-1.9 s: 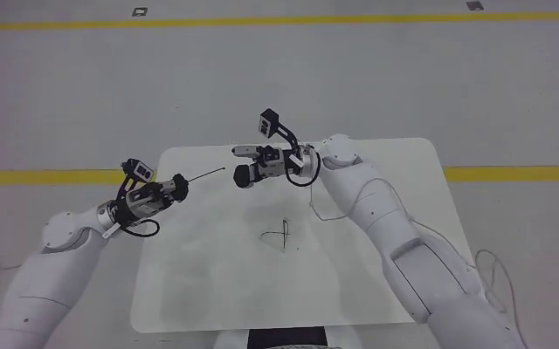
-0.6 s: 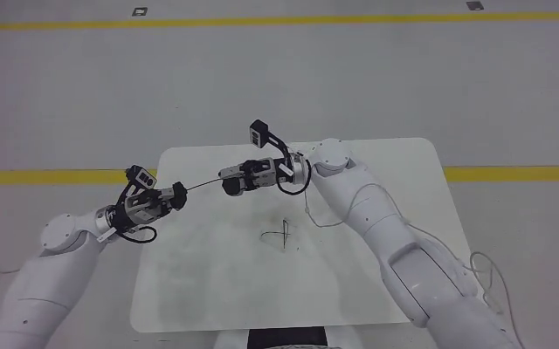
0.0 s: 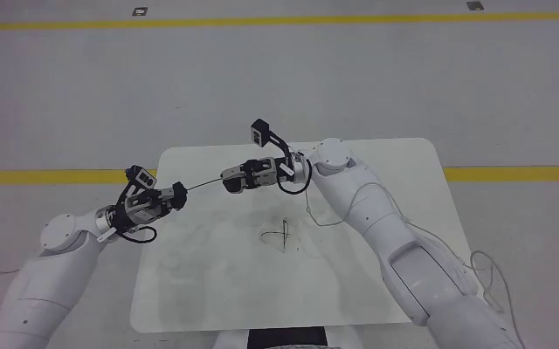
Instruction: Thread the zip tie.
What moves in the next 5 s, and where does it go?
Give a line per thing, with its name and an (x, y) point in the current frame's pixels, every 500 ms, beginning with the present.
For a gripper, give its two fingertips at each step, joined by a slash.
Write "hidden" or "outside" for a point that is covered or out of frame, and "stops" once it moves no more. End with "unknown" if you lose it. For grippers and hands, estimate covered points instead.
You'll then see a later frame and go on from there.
straight black zip tie: (202, 185) (202, 185) (202, 185) (202, 185) (202, 186) (203, 186) (200, 190) (198, 193) (197, 195) (194, 198) (193, 200)
robot's left gripper: (186, 190)/(186, 190) (186, 190)/(186, 190) (186, 190)/(186, 190) (186, 190)/(186, 190) (186, 190)/(186, 190) (198, 197)/(179, 180) (200, 204)/(171, 176) (206, 211)/(172, 182) (209, 210)/(176, 181) (208, 204)/(196, 192) (206, 202)/(200, 196)
robot's right gripper: (221, 175)/(223, 183) (222, 177)/(222, 178) (220, 177)/(222, 183) (220, 179)/(221, 182) (221, 180)/(221, 180) (218, 180)/(219, 180) (214, 184)/(214, 185) (213, 187)/(213, 188) (209, 192)/(209, 192) (209, 195)/(209, 196) (208, 198)/(208, 198)

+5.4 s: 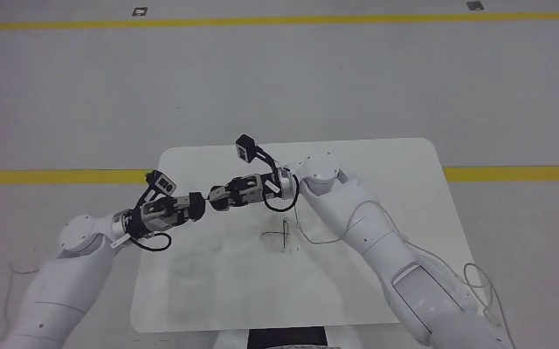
straight black zip tie: (192, 202) (191, 202) (190, 202) (183, 201) (177, 199) (167, 191) (156, 181) stops
robot's left gripper: (205, 202)/(202, 199) (205, 202)/(200, 198) (202, 201)/(201, 199) (201, 198)/(201, 198) (188, 194)/(188, 194) (183, 188)/(183, 188) (170, 177)/(169, 177) stops
robot's right gripper: (208, 198)/(208, 199) (206, 199)/(206, 199) (204, 199)/(204, 200) (206, 192)/(209, 197) (228, 169)/(237, 196) (228, 169)/(237, 196) (226, 170)/(237, 196) (239, 207)/(270, 190) (241, 211)/(271, 186) (251, 222)/(275, 186) (256, 234)/(276, 196)

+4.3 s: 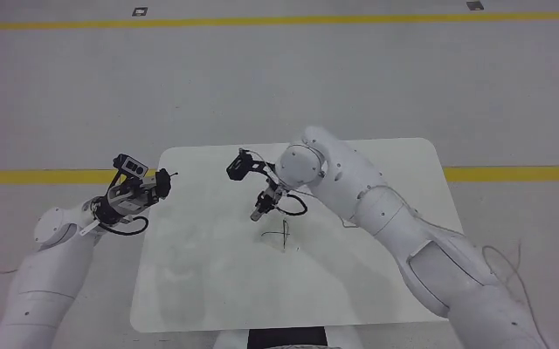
robot's right gripper: (252, 222)/(276, 185) (251, 224)/(275, 187) (260, 249)/(276, 208) (263, 253)/(278, 211) (261, 254)/(276, 212) (265, 257)/(275, 211) (269, 253)/(278, 211) (275, 236)/(277, 228) stops

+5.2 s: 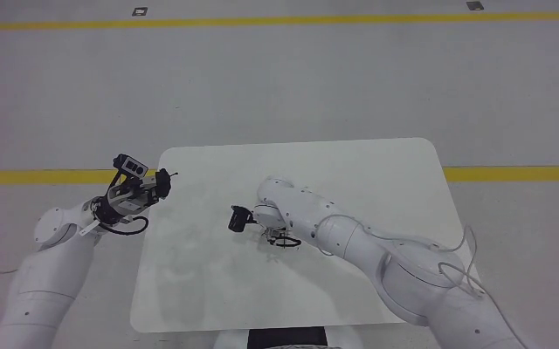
straight black zip tie: (155, 181) (155, 181) (155, 181) (155, 181) (155, 181) (155, 181) (157, 180) (167, 177) (171, 172) (176, 172) (186, 173)
bent black zip tie: (275, 233) (275, 233) (275, 233) (275, 230) (274, 227) (267, 211) (250, 195) (231, 172) (221, 155) (219, 140) (213, 139)
robot's left gripper: (170, 177)/(169, 177) (170, 177)/(169, 177) (170, 177)/(169, 177) (170, 177)/(169, 177) (170, 177)/(169, 177) (170, 177)/(169, 177) (170, 177)/(169, 177) (177, 174)/(177, 174) (185, 161)/(185, 161) (187, 161)/(187, 160) (197, 163)/(197, 163)
robot's right gripper: (274, 239)/(277, 231) (275, 236)/(276, 233) (275, 236)/(276, 232) (277, 234)/(277, 234) (276, 230)/(276, 229) (270, 212)/(270, 212) (256, 202)/(256, 202) (237, 182)/(237, 182) (220, 151)/(220, 151) (223, 139)/(223, 139) (215, 139)/(215, 139)

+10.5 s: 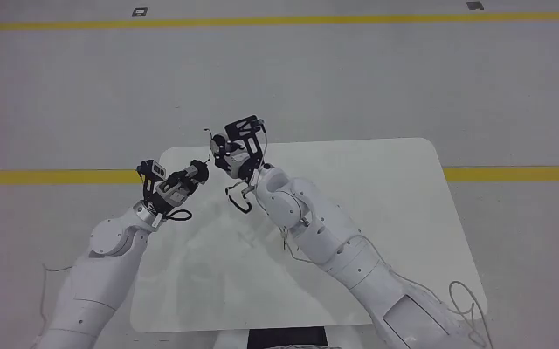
bent black zip tie: (211, 144) (211, 143) (211, 144) (211, 146) (211, 147) (211, 149) (208, 156) (210, 156) (207, 159) stops
robot's right gripper: (211, 142)/(211, 142) (210, 141)/(211, 141) (211, 143)/(211, 143) (211, 144)/(211, 144) (211, 146)/(211, 146) (212, 149)/(212, 149) (208, 156)/(209, 155) (210, 155)/(210, 155) (207, 158)/(208, 158) (208, 157)/(209, 156) (200, 158)/(217, 151)

